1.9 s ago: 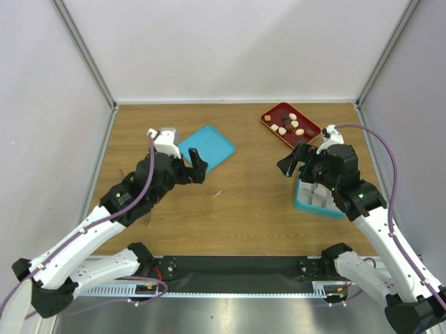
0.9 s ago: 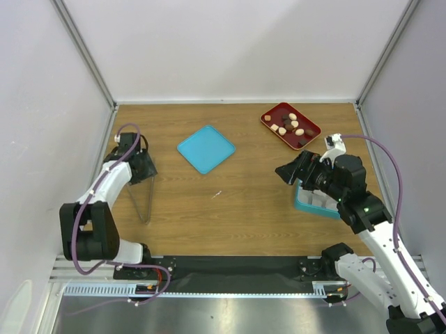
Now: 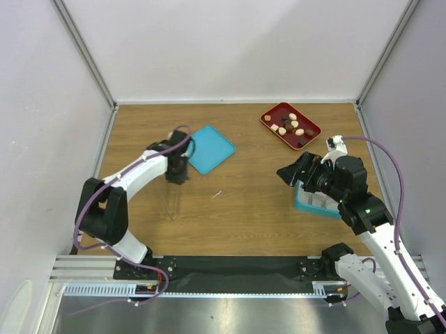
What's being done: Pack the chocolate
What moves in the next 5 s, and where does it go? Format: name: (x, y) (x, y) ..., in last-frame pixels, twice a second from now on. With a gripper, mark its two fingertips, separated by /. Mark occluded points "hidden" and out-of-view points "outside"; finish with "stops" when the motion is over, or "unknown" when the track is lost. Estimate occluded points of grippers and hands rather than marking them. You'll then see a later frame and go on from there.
metal tongs: (169, 189) (214, 165) (239, 160) (241, 181) (248, 193) (253, 193) (254, 193) (255, 193) stops
robot's left gripper: (180, 183)/(180, 183) (229, 158)/(229, 158) (252, 149)/(252, 149) (249, 182)/(249, 182) (262, 190)/(262, 190) (259, 187)/(280, 186) (194, 156)/(215, 150) (188, 181)/(208, 181) (184, 178)/(205, 181) stops
robot's right gripper: (278, 171)/(297, 175) (262, 180)/(273, 180) (256, 179)/(268, 177) (277, 174)/(296, 179) (281, 177)/(301, 181) (282, 175)/(304, 179) (257, 183)/(280, 184) (243, 198)/(264, 196) (240, 201)/(262, 197) (246, 196)/(268, 192) (249, 199)/(271, 195)

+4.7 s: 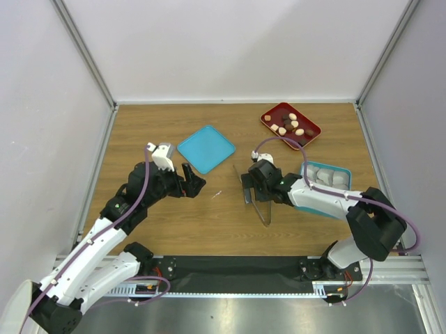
metal tongs: (258, 194) (258, 194) (258, 194) (258, 193) (262, 177) (279, 144) (294, 134) (292, 134) stops
robot's right gripper: (248, 197)/(270, 193) (249, 200)/(271, 196) (249, 198)/(269, 194) (249, 194)/(266, 190) (255, 187)/(271, 184) (273, 141)/(289, 142) (291, 135)/(304, 135) (287, 135)/(298, 135) (285, 138)/(294, 138) (286, 141)/(294, 142) (288, 140)/(294, 141)

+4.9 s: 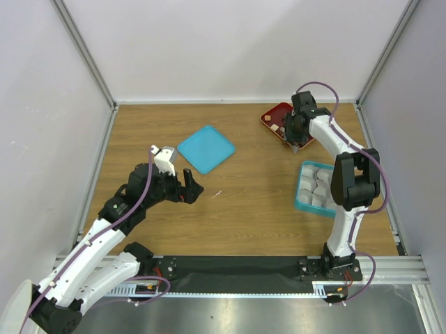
metal tongs: (291, 138) (298, 136) (333, 164) (345, 185) (343, 186) (343, 179) (344, 162) (297, 136) (295, 132) (292, 133) (291, 134)
white oval chocolate: (283, 130) (291, 126) hidden hidden hidden hidden (338, 180) (338, 180) (338, 180) hidden hidden
robot's left gripper: (181, 183)/(202, 188) (183, 184)/(204, 189) (190, 184)/(208, 192) (193, 185)/(210, 194) (192, 186)/(209, 195) (192, 186)/(209, 195) (191, 185)/(208, 194) (188, 185)/(206, 193) stops
robot's right gripper: (287, 141)/(294, 142) (294, 139)/(301, 140) (337, 160)/(344, 163) (345, 179)/(352, 184) (341, 185)/(347, 189) (339, 183)/(348, 189) (340, 162)/(349, 168) (294, 138)/(303, 139) (293, 133)/(303, 134) (287, 134)/(298, 135) (287, 140)/(297, 141)

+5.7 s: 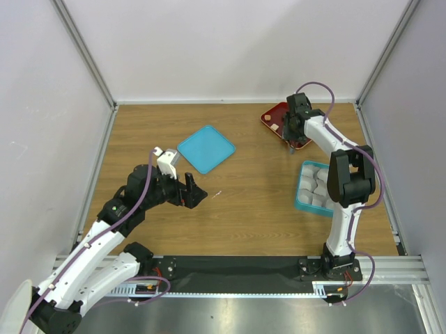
metal tongs: (289, 136) (305, 144) (320, 155) (326, 175) (328, 182) (329, 177) (318, 159) (296, 136) (289, 133) stops
robot's right gripper: (287, 139)/(295, 141) (292, 137)/(299, 138) (317, 154)/(325, 156) (326, 178)/(334, 181) (325, 183)/(335, 186) (324, 185)/(335, 189) (308, 147)/(319, 150) (286, 130)/(296, 131) (286, 132)/(296, 134) (284, 134)/(293, 136) (283, 134)/(293, 136)

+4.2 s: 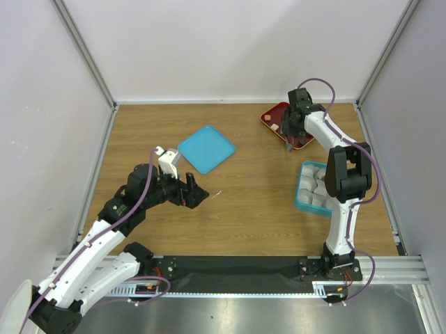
metal tongs: (288, 135) (288, 133) (288, 132) (289, 131) (306, 141) (313, 170) (314, 181) (315, 184) (315, 152) (299, 131) (299, 131)
dark brown chocolate: hidden hidden hidden hidden (307, 126) (308, 152) (309, 167) (309, 175) stops
robot's right gripper: (285, 135)/(294, 136) (283, 134)/(293, 136) (284, 136)/(292, 138) (286, 135)/(292, 136) (304, 138)/(311, 140) (311, 175)/(318, 177) (309, 184)/(317, 186) (310, 184)/(320, 187) (310, 151)/(321, 154) (295, 133)/(304, 135) (295, 133)/(305, 134)

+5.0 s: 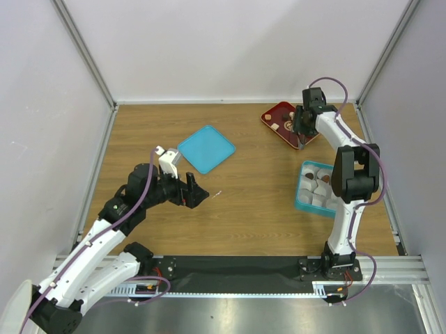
metal tongs: (299, 131) (296, 131) (297, 132) (300, 128) (308, 147) (316, 174) (315, 188) (314, 197) (315, 196) (311, 164) (302, 138)
white heart-shaped chocolate: hidden hidden hidden hidden (305, 131) (312, 156) (311, 172) (309, 182) (307, 186) stops
robot's right gripper: (295, 133)/(304, 135) (292, 133)/(301, 135) (293, 133)/(301, 135) (297, 129)/(303, 130) (303, 144)/(310, 146) (312, 181)/(319, 183) (311, 192)/(318, 195) (308, 197)/(316, 200) (308, 198)/(318, 201) (308, 164)/(319, 167) (296, 135)/(306, 137)

